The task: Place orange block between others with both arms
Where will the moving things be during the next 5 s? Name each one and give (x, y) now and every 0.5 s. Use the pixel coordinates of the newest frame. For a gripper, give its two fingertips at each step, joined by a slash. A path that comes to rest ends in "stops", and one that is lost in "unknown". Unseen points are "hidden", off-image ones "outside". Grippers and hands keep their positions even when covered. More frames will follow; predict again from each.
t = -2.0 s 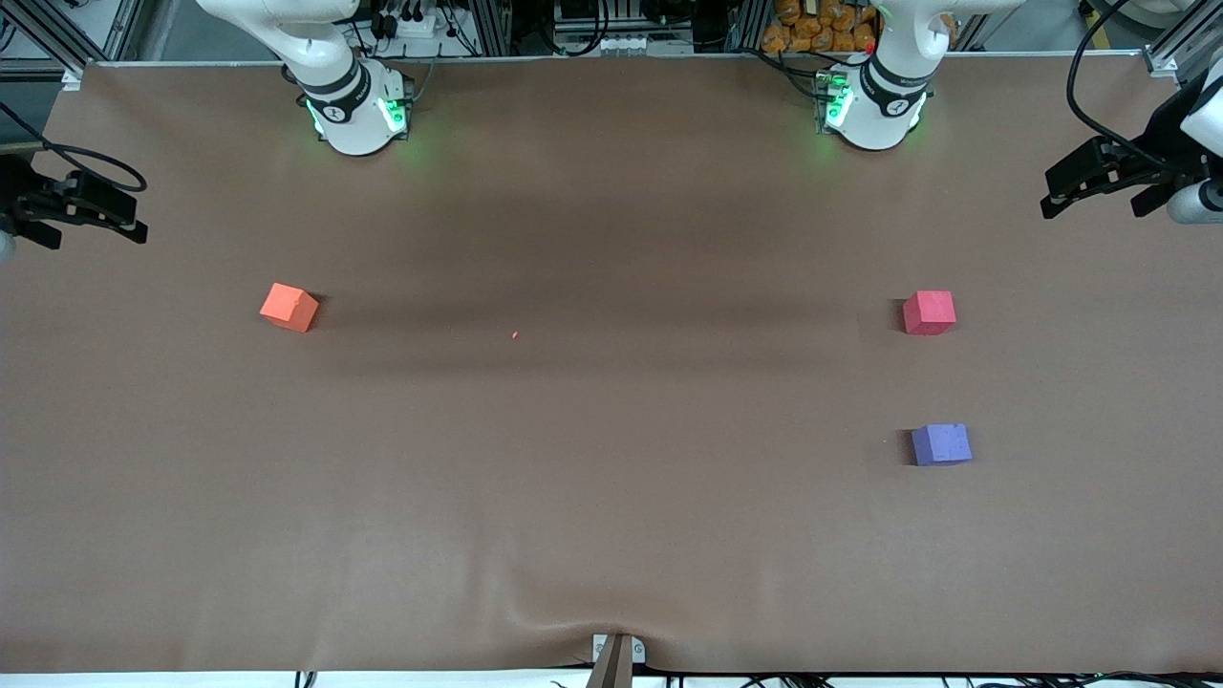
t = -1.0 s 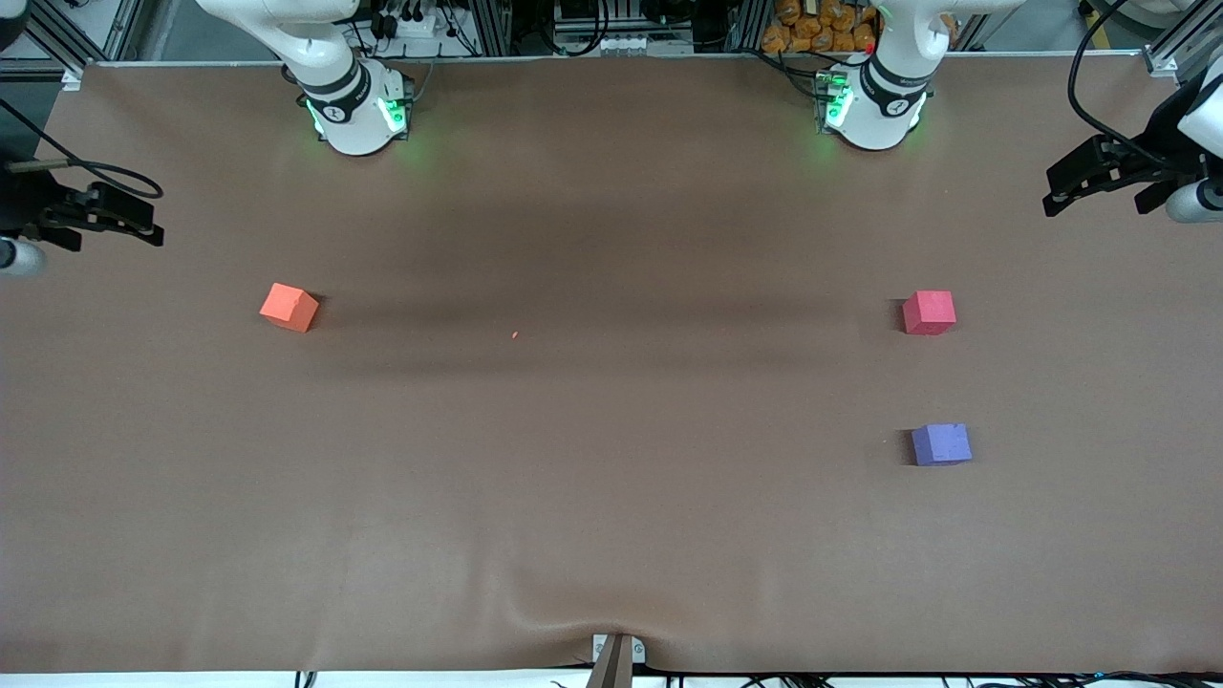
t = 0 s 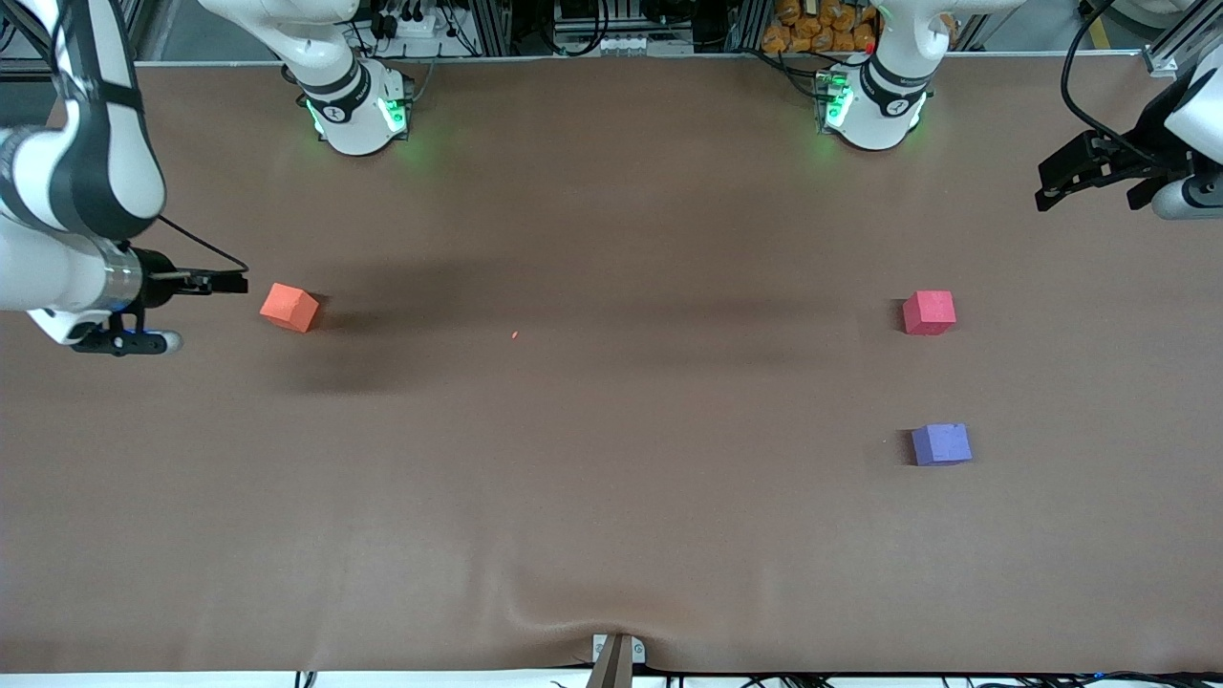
orange block: (289, 308) (289, 308) (289, 308) (291, 308) (295, 308) (324, 322) (395, 349) (465, 353) (535, 357) (568, 359) (568, 359)
robot's left gripper: (1042, 205)/(1126, 202) (1040, 204)/(1124, 201) (1039, 202)/(1123, 200) (1037, 203)/(1120, 200) (1031, 205)/(1114, 203) (1031, 206)/(1114, 204) (1024, 213)/(1106, 211) (1020, 218)/(1101, 216) (1018, 225)/(1099, 223) (997, 250)/(1075, 249) (967, 259)/(1044, 262)
robot's right gripper: (188, 285)/(243, 285) (224, 298)/(272, 302) (245, 305)/(289, 309) (257, 299)/(300, 304) (279, 298)/(304, 300) (300, 307)/(325, 308) (401, 351)/(429, 348) (532, 346)/(559, 341) (554, 351)/(581, 346) (553, 351)/(585, 347) (543, 352)/(592, 349)

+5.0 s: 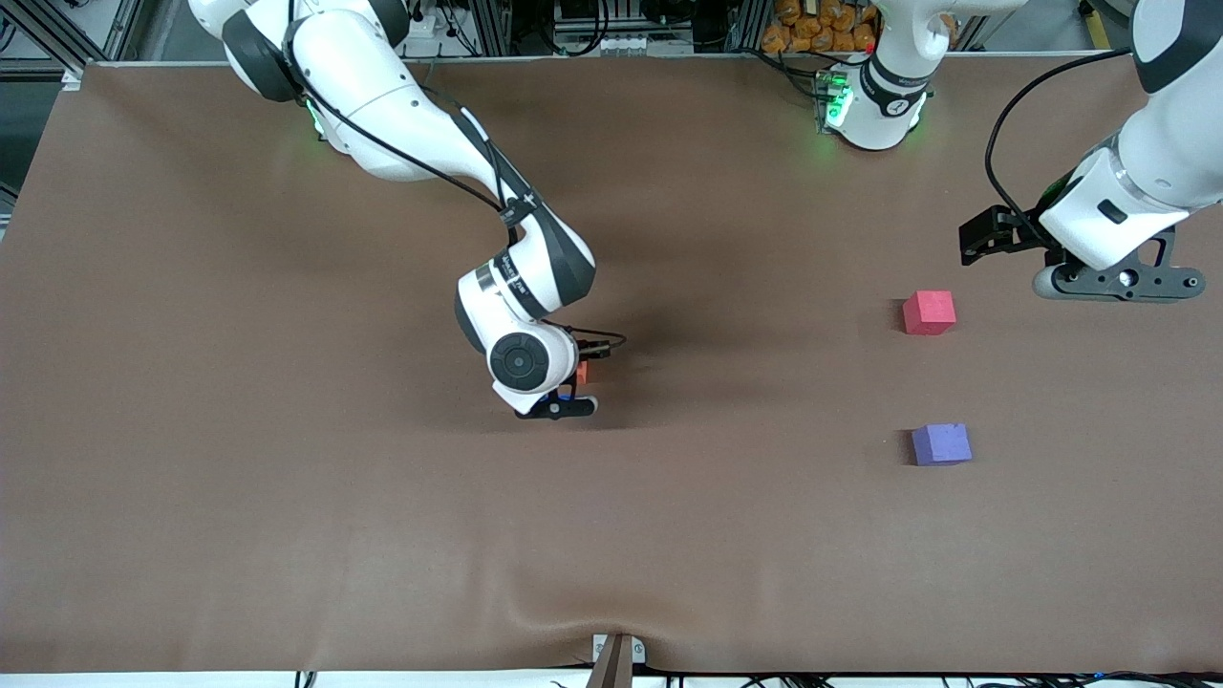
robot's left gripper: (967, 259)/(1044, 261) (966, 258)/(1044, 261) (841, 247)/(915, 258) (764, 252)/(836, 258) (637, 293)/(701, 292) (576, 331)/(633, 322) (548, 355)/(601, 347) (541, 358)/(593, 352) (544, 361)/(594, 356) stops
robot's right gripper: (544, 351)/(594, 348) (533, 360)/(578, 370) (454, 371)/(501, 383) (345, 387)/(402, 386) (224, 373)/(284, 363) (190, 335)/(263, 313) (67, 321)/(147, 310) (16, 271)/(94, 274) (21, 249)/(98, 257) stops

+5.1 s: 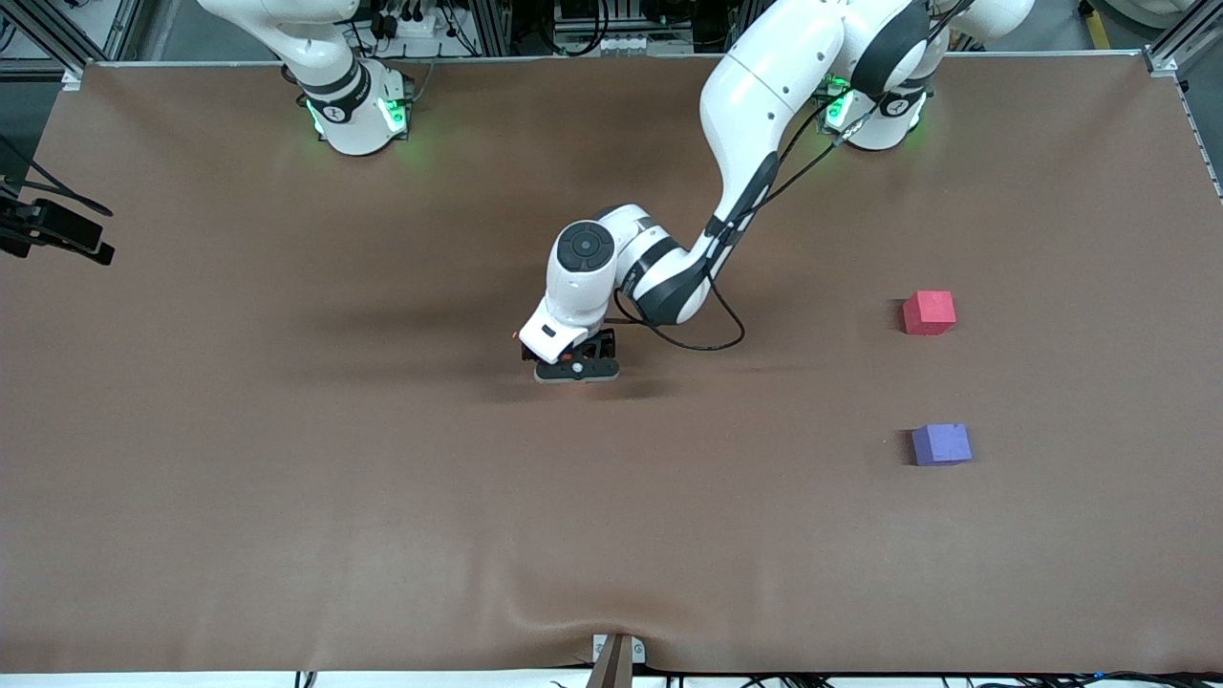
orange block: (568, 359) (568, 359) (569, 361) (602, 376) (692, 399) (792, 418) (855, 404) (918, 390) (935, 387) stops
robot's left gripper: (540, 364)/(590, 362) (544, 363)/(590, 362) (554, 365)/(583, 365) (584, 381)/(614, 379) (664, 402)/(698, 398) (775, 419)/(811, 413) (857, 399)/(893, 395) (902, 388)/(936, 386) (938, 387)/(969, 388) (920, 391)/(949, 392) (920, 395)/(949, 396)

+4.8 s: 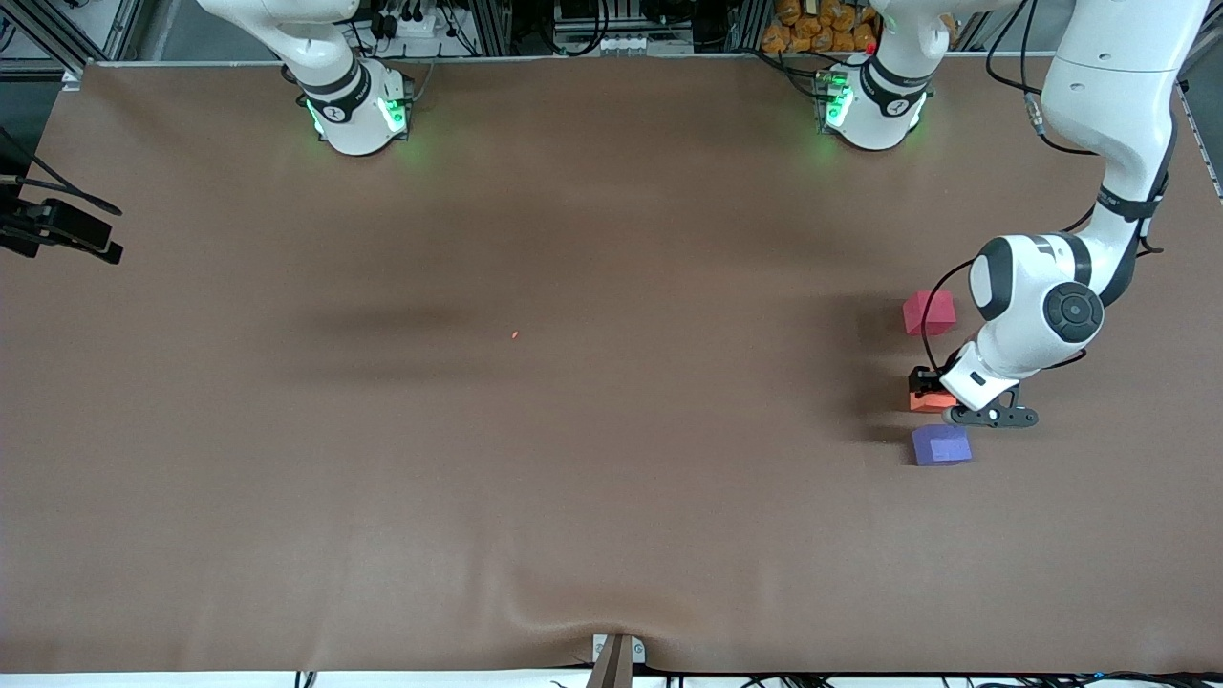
robot's left gripper: (919, 394)/(948, 395) (924, 395)/(952, 395) (925, 395)/(953, 395) (922, 393)/(950, 394) (915, 389)/(950, 390) (915, 392)/(966, 393) (964, 392)/(1024, 392) (1016, 360)/(1087, 360) (1036, 284)/(1120, 288) (1066, 248)/(1151, 250) (1058, 216)/(1142, 217)
robot's right gripper: (39, 250)/(116, 256) (39, 250)/(116, 256) (53, 250)/(130, 256) (66, 247)/(141, 254) stops

